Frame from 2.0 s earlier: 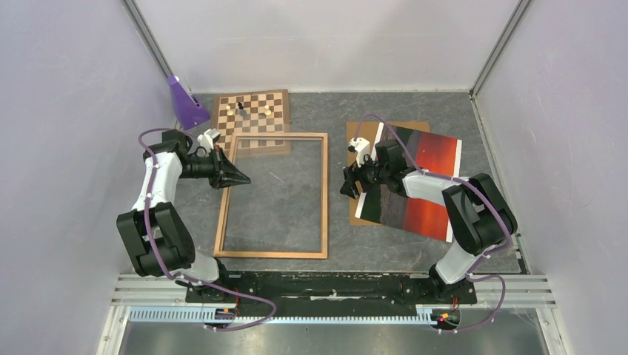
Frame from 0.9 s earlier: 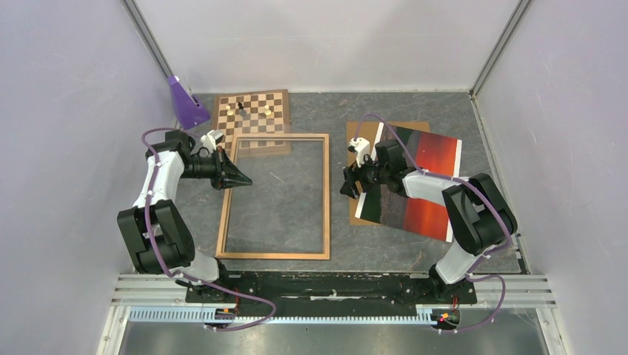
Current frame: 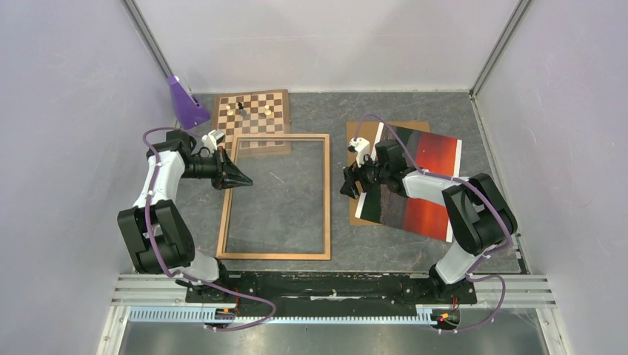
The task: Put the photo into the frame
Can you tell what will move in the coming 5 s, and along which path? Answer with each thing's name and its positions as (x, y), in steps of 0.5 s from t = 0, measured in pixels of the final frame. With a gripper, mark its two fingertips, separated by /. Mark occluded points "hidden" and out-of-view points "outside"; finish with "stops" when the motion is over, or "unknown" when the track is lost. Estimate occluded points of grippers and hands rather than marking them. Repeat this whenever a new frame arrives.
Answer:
robot's right gripper: (341, 191)/(353, 178) (341, 191)/(353, 179) (335, 187)/(346, 175) (328, 187)/(339, 178) (326, 187)/(332, 182) stops

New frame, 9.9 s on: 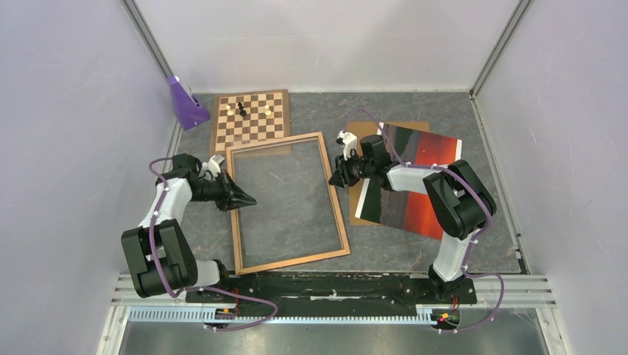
wooden picture frame with clear pane: (284, 201) (284, 202) (284, 202) (285, 200) (286, 200) (287, 199) (289, 197) (290, 196) (290, 195) stops
robot's left gripper: (255, 202)/(255, 202) (255, 203)/(255, 203) (255, 203)/(255, 203) (255, 201)/(255, 201) (255, 199)/(255, 199) (257, 199)/(257, 199) (260, 199)/(260, 199) (261, 197)/(261, 197) (262, 197)/(262, 197) (262, 195)/(262, 195) (264, 192)/(264, 192)

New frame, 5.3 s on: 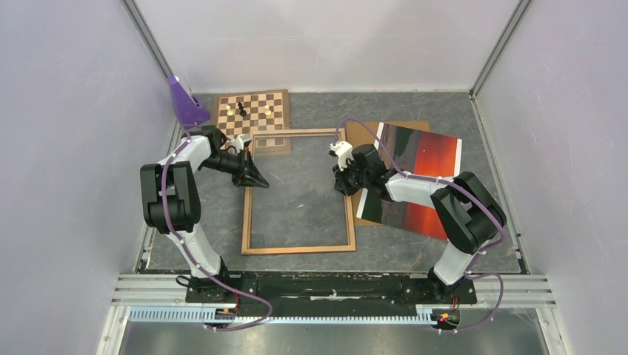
robot's right gripper: (335, 187)/(337, 186) (335, 187)/(337, 185) (336, 186)/(338, 184) (336, 186)/(339, 183) (337, 185)/(339, 183) (337, 186)/(339, 183) (337, 186)/(340, 184) (336, 181)/(343, 175) (344, 162)/(357, 155) (345, 165)/(356, 160) (344, 173)/(350, 170)

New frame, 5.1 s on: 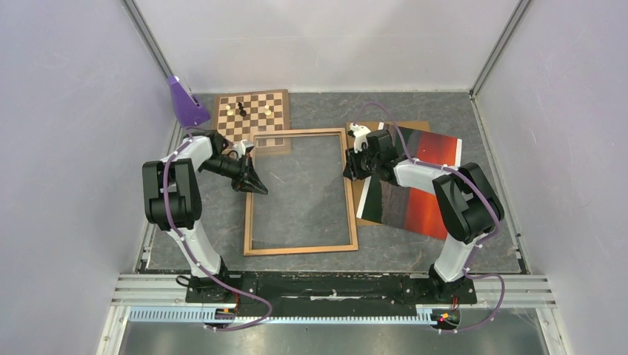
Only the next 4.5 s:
robot's right gripper: (344, 173)/(350, 171) (344, 173)/(349, 171) (344, 173)/(349, 171) (344, 173)/(350, 171) (339, 177)/(350, 170) (336, 169)/(348, 160) (318, 178)/(327, 167) (308, 191)/(316, 179) (306, 194)/(313, 183) (302, 196)/(309, 184)

